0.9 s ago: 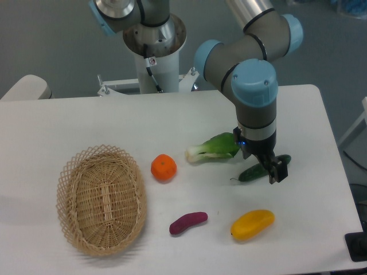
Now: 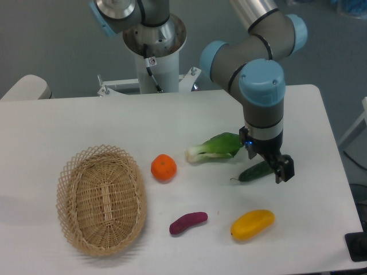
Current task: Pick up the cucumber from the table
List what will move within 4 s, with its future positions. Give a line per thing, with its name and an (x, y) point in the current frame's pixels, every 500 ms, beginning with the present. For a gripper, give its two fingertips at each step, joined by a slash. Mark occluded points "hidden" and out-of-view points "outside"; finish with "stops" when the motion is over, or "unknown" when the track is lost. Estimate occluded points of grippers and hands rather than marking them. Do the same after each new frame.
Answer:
dark green cucumber: (264, 168) (264, 168) (264, 168) (264, 168) (264, 168) (264, 168) (267, 172) (245, 177) (216, 181)
gripper: (278, 180)/(253, 158) (299, 173)/(276, 150) (309, 169)/(291, 143) (308, 176)/(289, 152) (294, 171)/(274, 149) (287, 171)/(269, 151) (284, 166)/(278, 159) (296, 169)/(289, 162) (252, 170)/(243, 163)

